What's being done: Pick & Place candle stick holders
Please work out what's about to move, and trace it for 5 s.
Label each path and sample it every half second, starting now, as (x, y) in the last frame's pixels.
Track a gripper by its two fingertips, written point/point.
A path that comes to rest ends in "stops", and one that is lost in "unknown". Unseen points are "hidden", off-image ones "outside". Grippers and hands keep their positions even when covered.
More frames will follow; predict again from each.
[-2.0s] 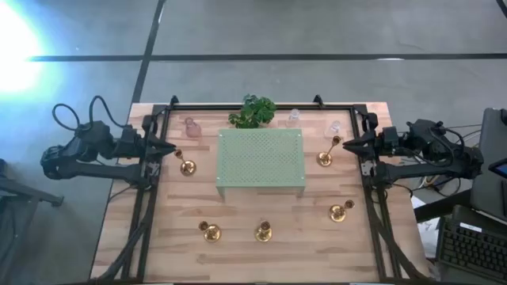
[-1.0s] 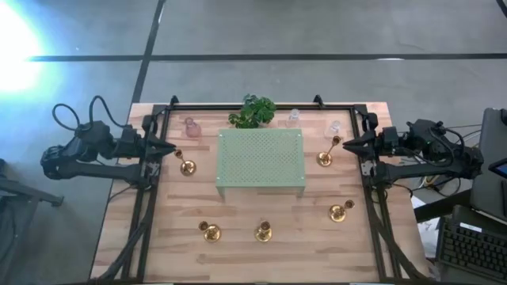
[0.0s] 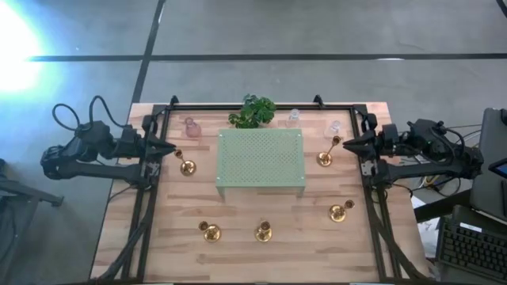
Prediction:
robot's right gripper: (343, 146)/(342, 145) (343, 147)/(342, 145) (341, 148)/(341, 146) (335, 150)/(335, 148) (321, 145)/(321, 143) (339, 125)/(340, 124) (341, 112)/(342, 111) (333, 129)/(334, 127) (343, 142)/(343, 142) (339, 150)/(339, 150) (339, 158)/(340, 158)

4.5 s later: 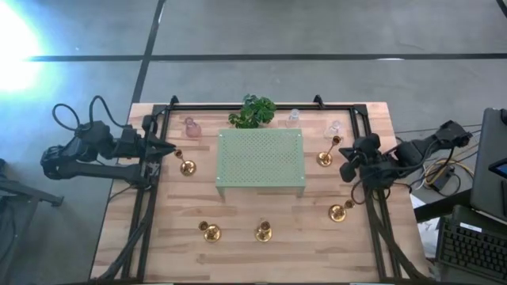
robot's right gripper: (339, 150)/(339, 150) (339, 158)/(340, 158) (342, 157)/(342, 157) (337, 155)/(344, 152) (340, 133)/(348, 128) (340, 90)/(348, 84) (315, 82)/(319, 77) (307, 102)/(309, 99) (306, 113)/(308, 110) (300, 125)/(303, 119) (299, 124)/(302, 116)

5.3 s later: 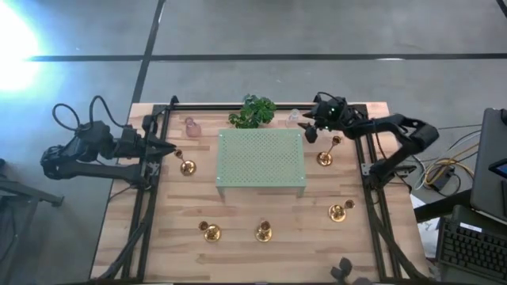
clear glass candle holder: (293, 120) (293, 119) (293, 118) (292, 118) (300, 113) (306, 106) (305, 104) (298, 116) (291, 134) (287, 149) (282, 154)
robot's right gripper: (297, 123)/(301, 116) (290, 121)/(294, 114) (290, 118)/(293, 114) (291, 117)/(293, 114) (297, 111)/(299, 109) (306, 102)/(308, 99) (309, 95)/(311, 92) (298, 115)/(298, 111) (291, 134)/(292, 129) (287, 146)/(288, 141) (286, 150)/(286, 145)

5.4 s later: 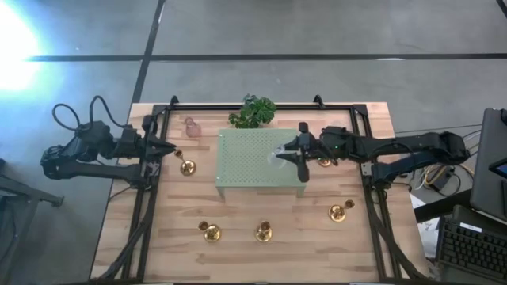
clear glass candle holder: (277, 158) (280, 155) (290, 153) (291, 155) (290, 157) (283, 162) (270, 172) (263, 174) (261, 174) (260, 166) (261, 164)
robot's right gripper: (277, 154)/(277, 150) (278, 151)/(279, 146) (292, 149)/(293, 145) (292, 151)/(293, 147) (292, 149)/(293, 145) (285, 157)/(285, 153) (268, 171)/(268, 166) (263, 172)/(263, 167) (260, 172)/(260, 167) (259, 165)/(260, 160) (260, 154)/(261, 150)

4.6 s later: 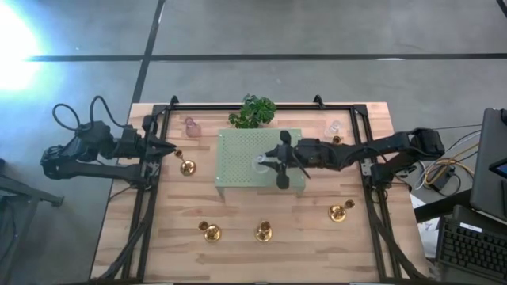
robot's right gripper: (259, 161)/(260, 157) (260, 154)/(260, 150) (260, 165)/(260, 160) (261, 169)/(261, 165) (262, 173)/(262, 163) (272, 165)/(272, 154) (323, 120)/(329, 112) (359, 117)/(367, 114) (365, 107)/(372, 106) (361, 96)/(364, 96) (356, 114)/(359, 113)

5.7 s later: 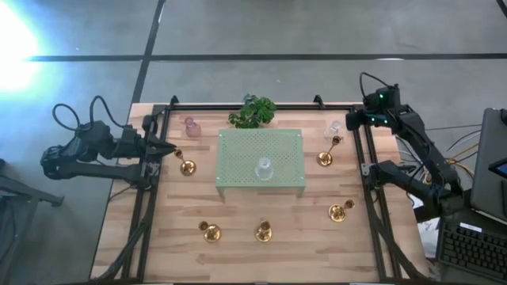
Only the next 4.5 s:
robot's right gripper: (352, 115)/(354, 115) (349, 120)/(349, 119) (334, 108)/(334, 108) (338, 107)/(338, 107) (352, 113)/(352, 113) (357, 119)/(357, 119) (358, 123)/(358, 123) (349, 135)/(349, 135) (343, 138)/(343, 138) (335, 142)/(335, 142)

